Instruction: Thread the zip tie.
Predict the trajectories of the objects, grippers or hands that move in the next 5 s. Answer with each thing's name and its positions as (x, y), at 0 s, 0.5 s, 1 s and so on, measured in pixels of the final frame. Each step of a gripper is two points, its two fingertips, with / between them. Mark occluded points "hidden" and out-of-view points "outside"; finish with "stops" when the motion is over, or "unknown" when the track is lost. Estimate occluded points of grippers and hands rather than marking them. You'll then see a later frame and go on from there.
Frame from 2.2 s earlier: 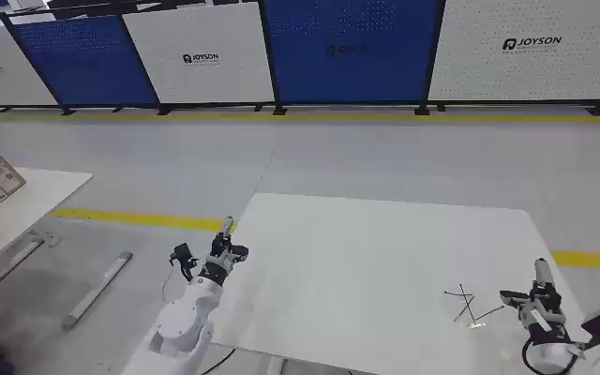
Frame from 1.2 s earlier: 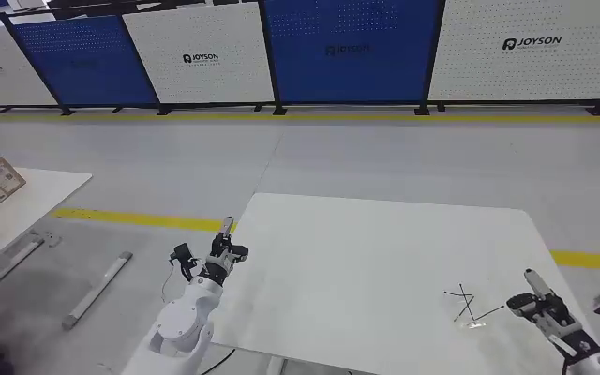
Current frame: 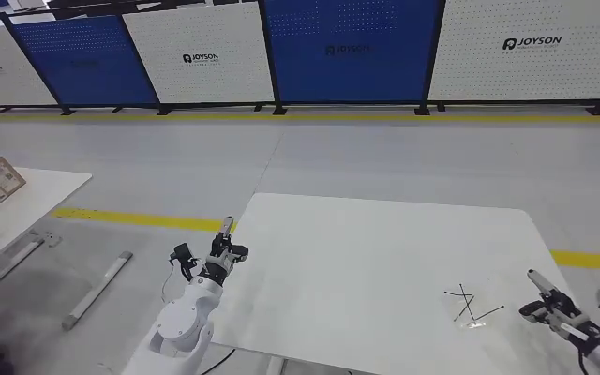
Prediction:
robot's right gripper: (531, 271)/(524, 305) (531, 279)/(523, 307) (523, 282)/(518, 311) (509, 280)/(517, 312) (507, 281)/(516, 312) (506, 291)/(518, 319) (495, 294)/(505, 311) (496, 296)/(503, 310) (495, 299)/(498, 305) (497, 300)/(497, 300) (508, 291)/(508, 291)

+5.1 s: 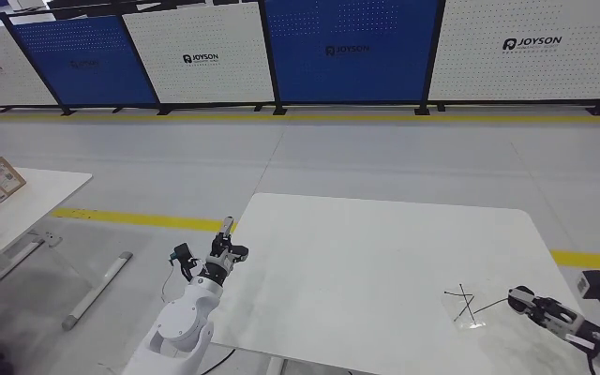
black zip tie: (492, 304) (484, 298) (477, 293) (471, 284) (470, 282) (484, 276) (484, 276) (484, 276) (484, 276) (482, 276) (462, 275)
robot's left gripper: (241, 247)/(229, 215) (241, 247)/(229, 215) (241, 247)/(229, 215) (241, 247)/(229, 215) (241, 247)/(229, 215) (241, 247)/(229, 215) (257, 237)/(256, 210) (262, 234)/(266, 210) (288, 248)/(304, 234) (310, 268)/(318, 249) (309, 267)/(318, 249)
robot's right gripper: (508, 291)/(508, 291) (511, 287)/(511, 287) (498, 290)/(497, 290) (496, 279)/(496, 279) (495, 280)/(495, 280) (512, 276)/(512, 276) (512, 276)/(512, 276) (512, 276)/(512, 276) (512, 276)/(512, 276) (512, 276)/(512, 276) (475, 265)/(474, 265)

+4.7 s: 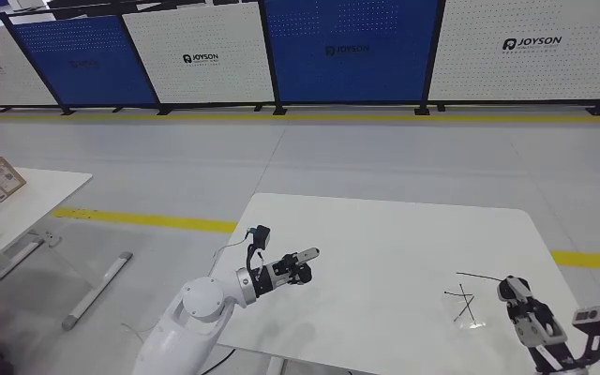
black zip tie: (480, 276) (450, 275) (420, 275) (415, 272) (412, 271) (384, 269) (372, 266) (371, 261) (368, 259) (364, 258) (361, 257)
robot's left gripper: (309, 267)/(318, 249) (309, 267)/(318, 249) (309, 267)/(318, 249) (312, 267)/(320, 248) (332, 276)/(340, 252) (332, 276)/(340, 252) (332, 276)/(340, 252) (332, 276)/(340, 252) (336, 265)/(351, 243) stops
robot's right gripper: (507, 275)/(507, 275) (456, 265)/(456, 266) (445, 269)/(445, 270) (439, 268)/(439, 268) (439, 268)/(439, 268) (392, 265)/(392, 265) (391, 264)/(391, 264) (391, 259)/(391, 259) (391, 259)/(391, 259) (382, 256)/(382, 256) (382, 256)/(382, 256)

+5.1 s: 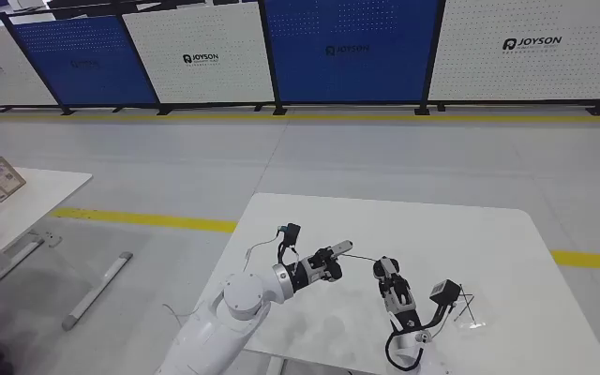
robot's left gripper: (338, 265)/(352, 241) (338, 265)/(352, 241) (342, 260)/(351, 235) (344, 260)/(353, 237) (351, 254)/(357, 244) (350, 255)/(354, 248) (354, 257)/(356, 252) (355, 257)/(358, 251) (348, 263)/(357, 248) (356, 255)/(357, 252) (358, 256)/(360, 252)

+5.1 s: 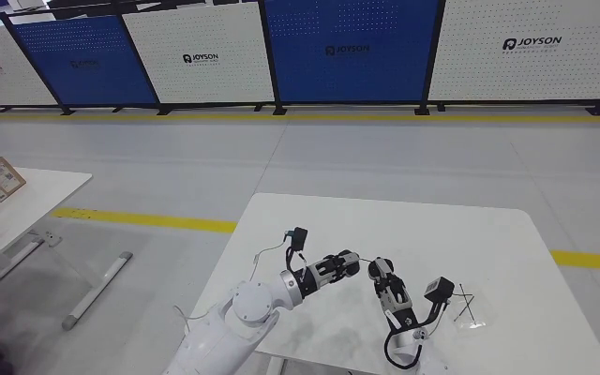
black zip tie: (355, 259) (355, 259) (355, 259) (355, 259) (355, 259) (355, 260) (356, 259) (356, 258) (347, 256) (346, 261) (340, 260)
robot's left gripper: (358, 256)/(360, 253) (358, 255)/(361, 250) (359, 252)/(359, 252) (356, 257)/(361, 249) (359, 254)/(360, 253) (358, 258)/(362, 252) (360, 255)/(360, 255) (358, 254)/(358, 253) (348, 252)/(348, 252) (347, 260)/(347, 259) (343, 257)/(343, 257)
robot's right gripper: (376, 257)/(376, 257) (376, 257)/(376, 257) (376, 257)/(376, 257) (376, 257)/(376, 257) (376, 257)/(376, 257) (376, 257)/(376, 257) (376, 257)/(376, 257) (393, 251)/(380, 261) (429, 256)/(395, 273) (431, 256)/(406, 280) (436, 256)/(420, 285)

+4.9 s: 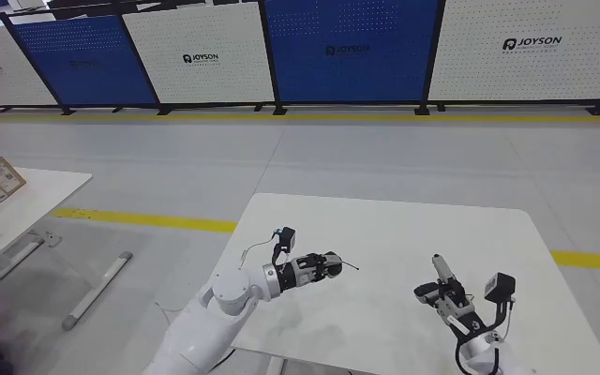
black zip tie: (341, 262) (334, 249) (327, 235) (328, 240) (332, 248) (334, 263) (335, 265) (334, 251) (327, 248) (333, 255) (342, 267)
robot's left gripper: (343, 257)/(343, 257) (341, 246)/(341, 245) (326, 228)/(326, 227) (316, 227)/(315, 227) (333, 244)/(333, 243) (335, 258)/(335, 258) (336, 261)/(336, 261) (335, 247)/(335, 247) (324, 246)/(324, 246) (328, 243)/(328, 242) (344, 263)/(344, 262)

